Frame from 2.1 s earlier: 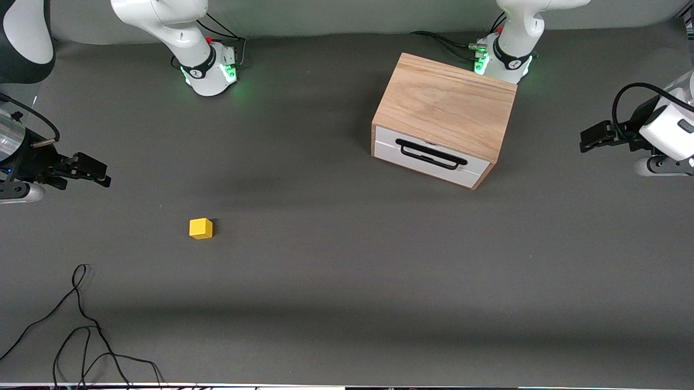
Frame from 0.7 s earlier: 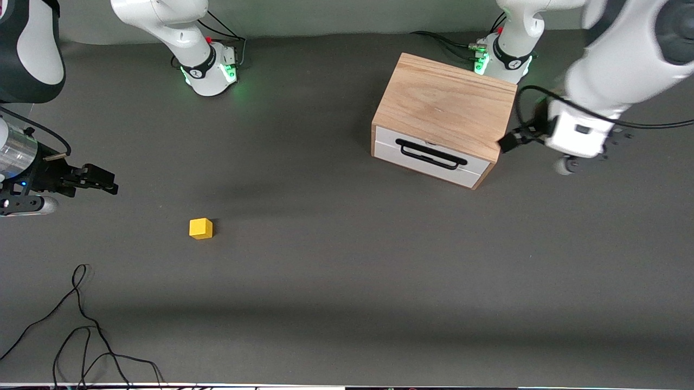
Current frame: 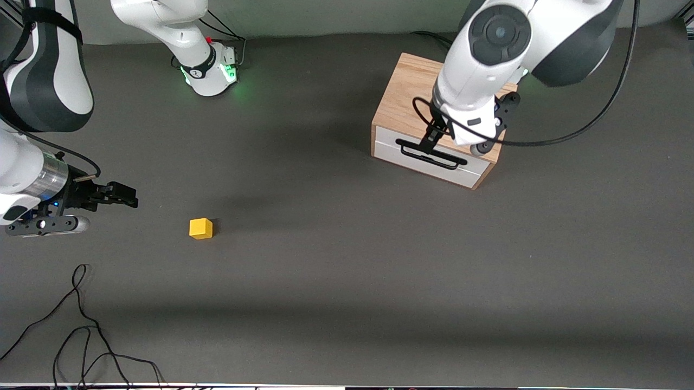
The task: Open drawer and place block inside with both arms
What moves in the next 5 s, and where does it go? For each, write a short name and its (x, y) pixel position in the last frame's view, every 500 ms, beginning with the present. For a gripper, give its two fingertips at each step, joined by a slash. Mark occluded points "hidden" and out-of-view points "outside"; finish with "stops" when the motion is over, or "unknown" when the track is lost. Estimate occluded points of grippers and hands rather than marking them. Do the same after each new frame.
white-fronted wooden drawer: (440, 127) (440, 127) (440, 127) (440, 127) (440, 127) (439, 129) (435, 140) (431, 151) (429, 156) (426, 163) (424, 172)
robot's left gripper: (426, 145)/(447, 112) (431, 174)/(447, 143) (428, 189)/(440, 158) (423, 185)/(435, 156) (420, 186)/(431, 158) (417, 192)/(428, 164) (414, 206)/(425, 177) (411, 216)/(422, 187) (405, 221)/(417, 193) (404, 234)/(415, 205) (401, 243)/(412, 214)
robot's right gripper: (98, 207)/(135, 204) (107, 213)/(144, 210) (112, 218)/(148, 215) (121, 218)/(156, 215) (146, 227)/(177, 224) (160, 223)/(191, 220) (164, 223)/(194, 220) (186, 221)/(214, 217) (188, 227)/(215, 223) stops

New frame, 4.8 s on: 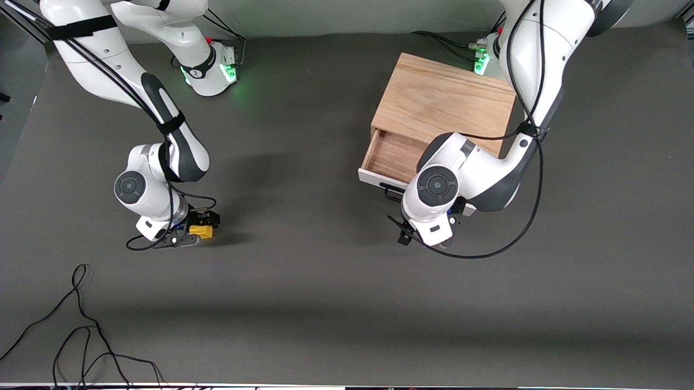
yellow block: (201, 229) (201, 229) (201, 229) (203, 222) (229, 188) (280, 156) (350, 155) (393, 161) (402, 164) stops
robot's left gripper: (404, 235)/(415, 206) (396, 252)/(407, 222) (431, 258)/(449, 226) (518, 227)/(549, 198) (600, 188)/(642, 172) (608, 171)/(653, 163) (598, 158)/(644, 152) (592, 163)/(638, 161) (586, 165)/(632, 165) stops
robot's right gripper: (188, 229)/(215, 225) (192, 230)/(213, 227) (196, 230)/(211, 228) (196, 223)/(213, 220) (223, 183)/(244, 183) (271, 152)/(294, 154) (363, 148)/(385, 151) (391, 158)/(410, 161) (393, 160)/(411, 164) (397, 161)/(414, 164) (396, 160)/(418, 164)

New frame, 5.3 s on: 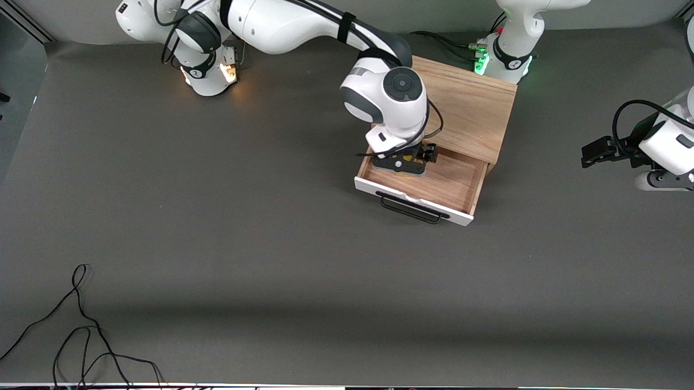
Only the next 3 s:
robot's right gripper: (392, 158)/(423, 164) (361, 166)/(395, 176) (259, 192)/(292, 208) (145, 188)/(180, 199) (99, 165)/(135, 173) (84, 163)/(122, 167) (83, 164)/(121, 166)

